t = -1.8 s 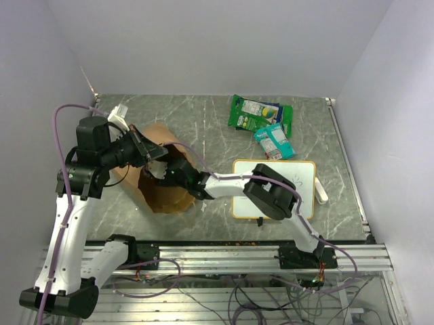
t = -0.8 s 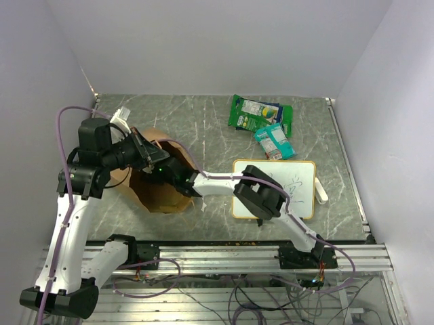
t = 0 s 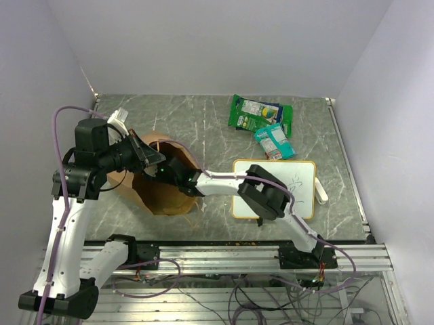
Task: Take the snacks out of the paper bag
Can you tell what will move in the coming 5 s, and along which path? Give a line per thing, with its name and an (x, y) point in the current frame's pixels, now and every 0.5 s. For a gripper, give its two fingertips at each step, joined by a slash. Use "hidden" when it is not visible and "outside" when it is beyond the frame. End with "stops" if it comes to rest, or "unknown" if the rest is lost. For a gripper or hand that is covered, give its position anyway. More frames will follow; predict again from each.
brown paper bag: (155, 173) (159, 176) (159, 177) (162, 179) (164, 179) (162, 176) (156, 169) (144, 162) (123, 167) (130, 183) (136, 188)
red snack packet: hidden hidden hidden hidden (159, 175) (161, 163) (168, 151) (172, 119) (208, 85) (226, 90) hidden
blue snack bar: hidden hidden (151, 187) (155, 186) (159, 187) (164, 187) (162, 185) (153, 177) hidden hidden hidden
robot's left gripper: (164, 157)/(164, 157) (164, 158)/(164, 158) (163, 158)/(164, 158) (158, 152)/(158, 152) (146, 144)/(146, 144) (149, 147)/(149, 147) (142, 138)/(142, 138) (108, 124)/(108, 124) (106, 125)/(107, 124) (151, 158)/(151, 158) (160, 158)/(160, 157)
robot's right gripper: (160, 168)/(160, 168) (163, 176)/(163, 176) (169, 179)/(169, 179) (175, 179)/(175, 179) (174, 179)/(174, 179) (167, 165)/(167, 165) (175, 157)/(175, 157) (175, 121)/(175, 121) (214, 85)/(214, 85) (231, 93)/(231, 93) (263, 109)/(263, 109)

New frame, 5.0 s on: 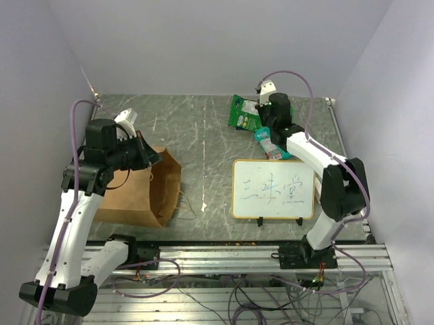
brown paper bag: (137, 188) (137, 186) (137, 186) (137, 186) (137, 186) (137, 187) (140, 182) (145, 177) (150, 171) (150, 178) (149, 188)
robot's left gripper: (160, 157)/(161, 157) (161, 152)/(161, 152) (160, 153)/(160, 153) (157, 155)/(157, 155) (155, 156)/(155, 156) (154, 156)/(154, 156) (152, 158)/(152, 157) (153, 145)/(153, 145) (155, 127)/(156, 127) (170, 144)/(171, 145) (153, 172)/(153, 172)
robot's right gripper: (265, 110)/(265, 110) (269, 116)/(269, 116) (266, 119)/(267, 118) (255, 117)/(264, 113) (182, 160)/(183, 141) (159, 161)/(163, 141) (166, 140)/(175, 126) (175, 137)/(178, 134) (186, 140)/(186, 140) (192, 148)/(192, 148) (188, 175)/(193, 160)

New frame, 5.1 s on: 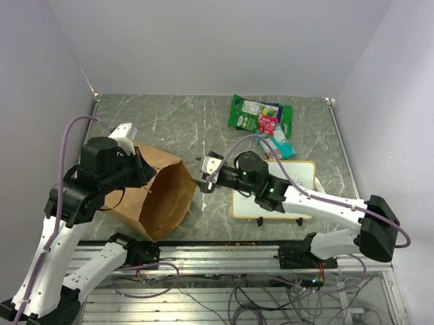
brown paper bag: (149, 191) (144, 191) (144, 191) (149, 186) (165, 171) (164, 175) (161, 177) (159, 178) (158, 179) (159, 177) (161, 176)
robot's left gripper: (154, 171)/(154, 171) (142, 177)/(142, 177) (141, 175)/(142, 175) (146, 169)/(147, 169) (163, 146)/(164, 146) (160, 157)/(160, 157) (162, 159)/(162, 159) (161, 157)/(162, 157) (164, 156)/(164, 156) stops
robot's right gripper: (191, 178)/(195, 161) (173, 206)/(174, 188) (181, 179)/(192, 161) (180, 154)/(181, 153) (200, 148)/(200, 148) (198, 171)/(206, 156) (169, 205)/(168, 188) (156, 189)/(156, 177) (155, 188)/(154, 176) (149, 182)/(147, 168) (151, 182)/(148, 167)

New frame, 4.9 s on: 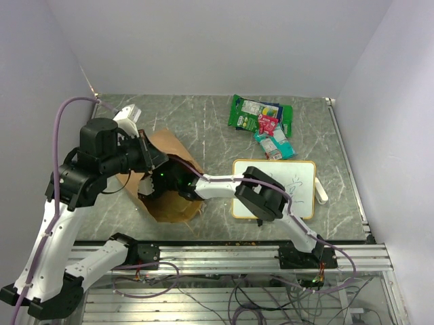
brown paper bag: (161, 176) (161, 173) (165, 174) (178, 176) (182, 178) (179, 180) (162, 164) (190, 134) (180, 139) (169, 138) (165, 138)
blue snack bar: hidden hidden hidden hidden (161, 190) hidden (171, 135) (226, 78) (226, 84) (257, 101) (271, 111)
robot's left gripper: (166, 157)/(167, 157) (166, 163)/(166, 163) (158, 166)/(158, 166) (156, 166)/(157, 165) (163, 151)/(163, 151) (161, 134)/(162, 134) (170, 127)/(171, 127) (162, 104)/(163, 103) (158, 114)/(158, 113) (142, 115)/(145, 112) (123, 120)/(143, 104)
robot's right gripper: (151, 182)/(148, 167) (143, 175)/(141, 165) (146, 169)/(146, 169) (161, 175)/(161, 175) (168, 187)/(168, 187) (167, 185)/(167, 185) (173, 132)/(173, 132) (238, 74)/(238, 74) (227, 78)/(227, 78) (271, 90)/(271, 90) (266, 110)/(266, 110)

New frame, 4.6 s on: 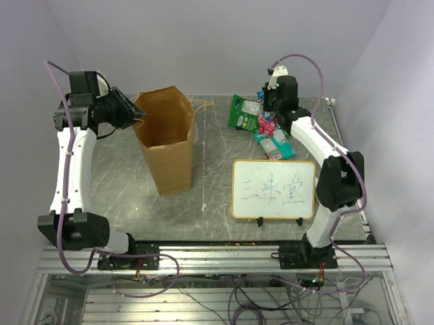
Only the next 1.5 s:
blue snack bar: (266, 106) (273, 113) (280, 119) (287, 126)
robot's left gripper: (139, 119)/(145, 113) (119, 119)/(140, 103) (108, 124)/(133, 111) (110, 138)/(135, 128)
robot's right gripper: (266, 98)/(266, 98) (266, 111)/(266, 111) (257, 113)/(274, 111) (256, 107)/(280, 108)

